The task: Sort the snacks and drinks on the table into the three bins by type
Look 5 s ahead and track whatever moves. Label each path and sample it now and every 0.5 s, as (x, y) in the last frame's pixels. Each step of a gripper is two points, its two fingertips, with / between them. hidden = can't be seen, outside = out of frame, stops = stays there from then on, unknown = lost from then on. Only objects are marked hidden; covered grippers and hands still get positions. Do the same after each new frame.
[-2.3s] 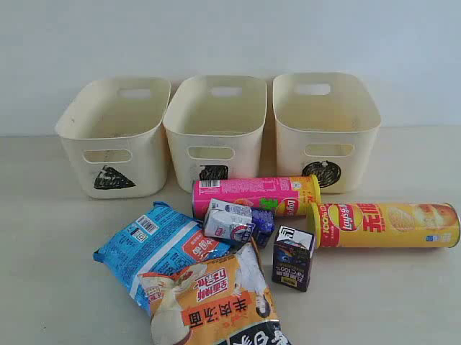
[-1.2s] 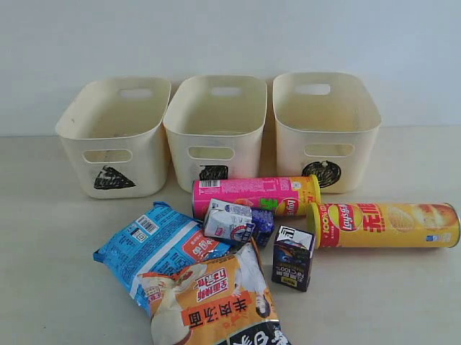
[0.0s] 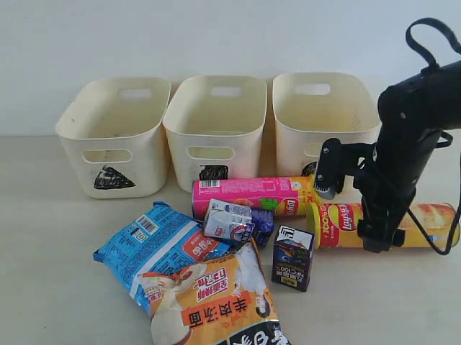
yellow chips can: (383, 226) (387, 213) (390, 200) (359, 138) (258, 29) (137, 51) (115, 100) (131, 115) (122, 114) hidden hidden
robot's right gripper: (370, 249)/(375, 200) (367, 249)/(371, 210) (389, 254)/(391, 217) (381, 171)/(392, 130) (235, 8)/outside (100, 31)/(142, 20) (105, 57)/(106, 57) (94, 81)/(95, 81) (152, 135)/(152, 135) (116, 153)/(116, 153) (147, 258)/(149, 256)

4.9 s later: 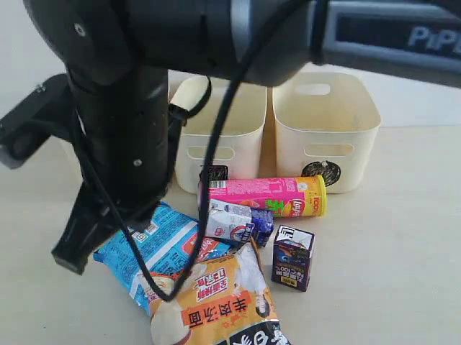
yellow chips can: hidden (128, 113) (125, 114) (121, 114) (117, 115) (125, 114) (124, 114) (116, 115) stops
orange noodle packet: (215, 308) (215, 308) (210, 306) (206, 305) (202, 303) (225, 183) (285, 80) (319, 51) (316, 89) (316, 113) (316, 125)
robot's right gripper: (135, 226)/(135, 226) outside/(183, 298) (141, 338)/(215, 285) outside/(224, 306) (166, 313)/(191, 295) (171, 234)/(199, 213) (282, 41)/(306, 27) (303, 37)/(321, 27) (307, 97)/(321, 89) (296, 96)/(337, 74) (394, 36)/(394, 35)

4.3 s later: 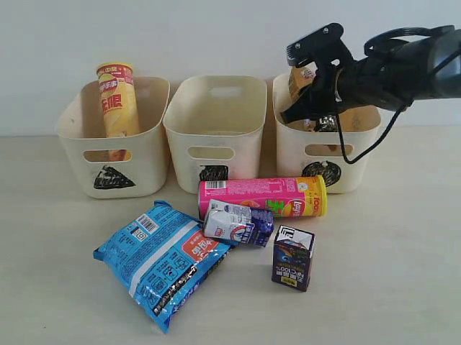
yellow chips can: (120, 114) (116, 115) (112, 115) (111, 116) (112, 116) (112, 118) (124, 139) (130, 139) hidden hidden hidden
orange noodle packet: (316, 108) (316, 120) (317, 133) hidden hidden (317, 138) stops
blue noodle packet: (164, 259) (164, 259) (164, 259) (164, 259) (164, 259) (164, 259) (164, 259) (159, 255) (139, 232) (119, 208) (177, 151)
robot's right gripper: (301, 106)/(319, 96) (358, 30)/(369, 26) (375, 95)/(375, 95) (239, 168)/(239, 168) (122, 298)/(159, 235) (125, 309)/(175, 236) (114, 304)/(159, 238) (140, 281)/(162, 252) (112, 266)/(125, 254) (103, 206)/(117, 193) (195, 62)/(211, 50)

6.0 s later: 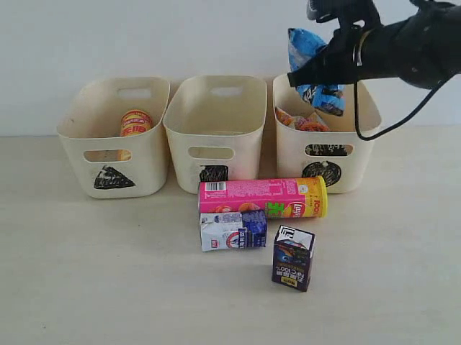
blue noodle packet: (316, 72) (313, 103) (312, 119) stops
dark purple juice carton: (292, 258) (292, 258) (292, 258) (292, 258) (292, 258) (292, 258) (292, 257) (256, 149) (193, 77) (224, 107) (222, 159)
robot's right gripper: (314, 69)/(323, 65) (305, 92)/(321, 86) (360, 37)/(374, 32) (378, 124)/(378, 124) (298, 249)/(310, 220) (272, 261)/(292, 210) (286, 265)/(291, 247) (257, 163)/(265, 146) (192, 83)/(205, 68) (228, 92)/(242, 84) (220, 81)/(243, 69)

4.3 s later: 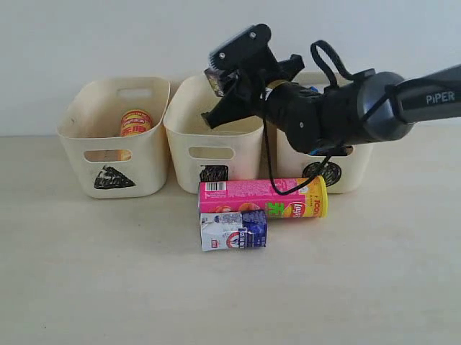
dark purple juice carton: (225, 81) (222, 145) (221, 160) (220, 161) hidden (221, 160) stops
blue and white milk carton: (233, 230) (233, 232) (233, 232) (233, 232) (233, 232) (237, 234) (214, 125) (215, 85) (227, 121) (226, 135) (222, 137)
robot's right gripper: (221, 86)/(236, 77) (212, 96)/(250, 75) (237, 94)/(238, 93) (250, 194)/(255, 183) (224, 258)/(232, 210) (227, 264)/(228, 222) (198, 135)/(205, 106) (213, 97)/(233, 87) (209, 83)/(232, 71) (316, 103)/(316, 103) (435, 106)/(435, 106)

